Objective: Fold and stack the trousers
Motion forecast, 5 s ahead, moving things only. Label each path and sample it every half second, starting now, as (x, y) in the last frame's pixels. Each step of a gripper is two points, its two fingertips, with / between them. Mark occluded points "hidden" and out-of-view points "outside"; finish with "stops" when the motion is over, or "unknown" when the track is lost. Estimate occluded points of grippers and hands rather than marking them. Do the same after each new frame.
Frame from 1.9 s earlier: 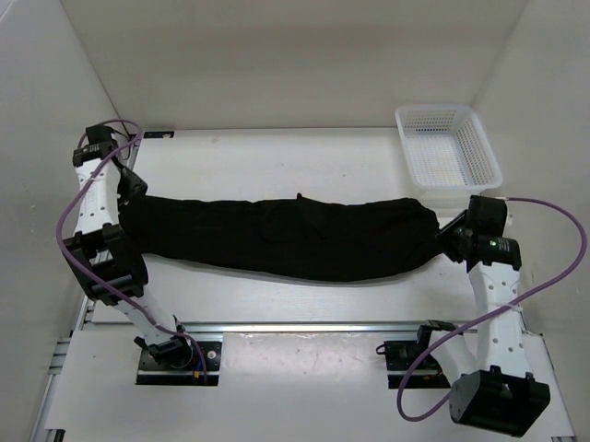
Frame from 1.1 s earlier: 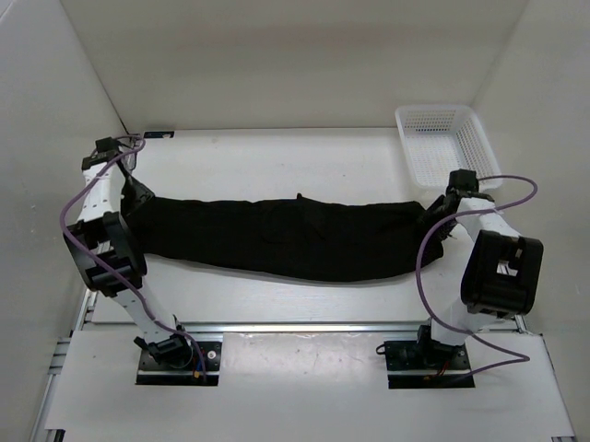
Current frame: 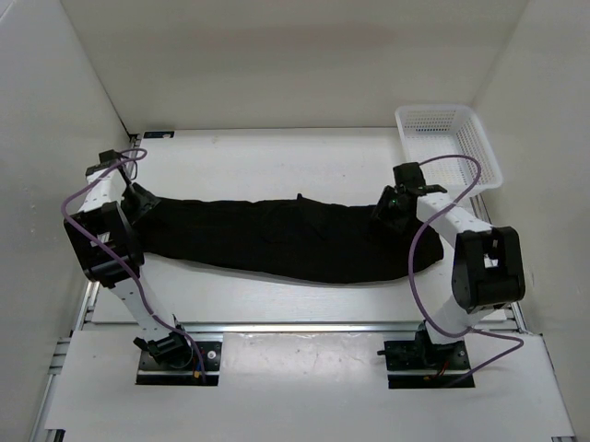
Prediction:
black trousers: (284, 239) (292, 240) (292, 240) (292, 240) (292, 241) (288, 240) (261, 235) (280, 241) (294, 244) stops
robot's left gripper: (141, 235)/(159, 217) (134, 226)/(153, 209) (127, 237)/(145, 219) (133, 241)/(149, 223) (140, 239)/(149, 228) (138, 233)/(139, 233) (114, 180)/(114, 180) (197, 195)/(198, 194) (242, 202)/(270, 201) (242, 216)/(273, 216) (269, 232)/(269, 232)
robot's right gripper: (372, 222)/(384, 229) (411, 237)/(421, 248) (433, 231)/(444, 244) (429, 216)/(443, 231) (430, 216)/(444, 232) (431, 214)/(446, 230) (433, 208)/(449, 224) (434, 206)/(449, 223) (434, 207)/(449, 224) (430, 211)/(445, 228) (430, 211)/(445, 228)

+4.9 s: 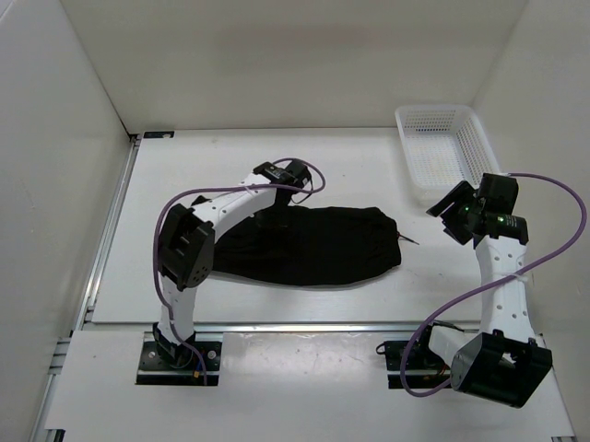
black trousers: (294, 244) (297, 244) (295, 244) (295, 244) (295, 244) (295, 244) (293, 244) (247, 234) (207, 221) (220, 224) (225, 225)
robot's left gripper: (265, 232)/(268, 232) (275, 238)/(304, 243) (287, 217)/(290, 217) (278, 242)/(278, 242) (238, 201)/(270, 198) (185, 242)/(212, 231) (196, 241)/(202, 238) (157, 187)/(157, 187) (185, 179)/(185, 179) (252, 194)/(280, 187) (176, 211)/(182, 208)
robot's right gripper: (430, 211)/(445, 228) (430, 211)/(446, 227) (431, 210)/(447, 227) (431, 211)/(447, 228) (430, 214)/(446, 231) (428, 214)/(444, 231) (427, 214)/(444, 232) (427, 214)/(444, 232) (427, 214)/(444, 232) (426, 213)/(443, 231) (335, 216)/(335, 216)

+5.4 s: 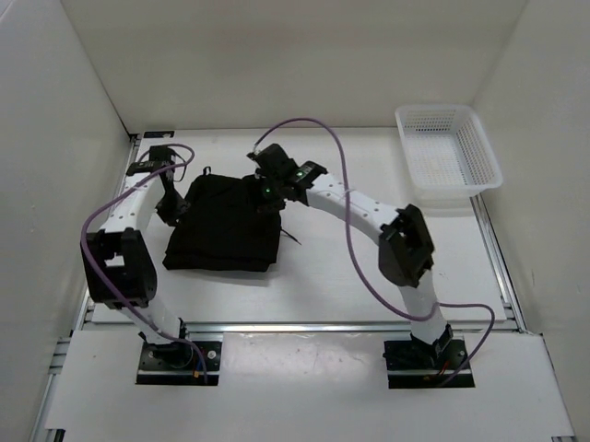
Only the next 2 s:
black trousers: (225, 225) (241, 233) (290, 245) (291, 248) (290, 255)
robot's left gripper: (177, 226)/(180, 224) (193, 243)/(196, 241) (231, 247)/(236, 245) (270, 205)/(274, 204) (251, 223)/(265, 221)
robot's right gripper: (247, 216)/(260, 213) (265, 238)/(279, 237) (309, 245)/(332, 243) (325, 226)/(351, 227) (371, 215)/(406, 222)

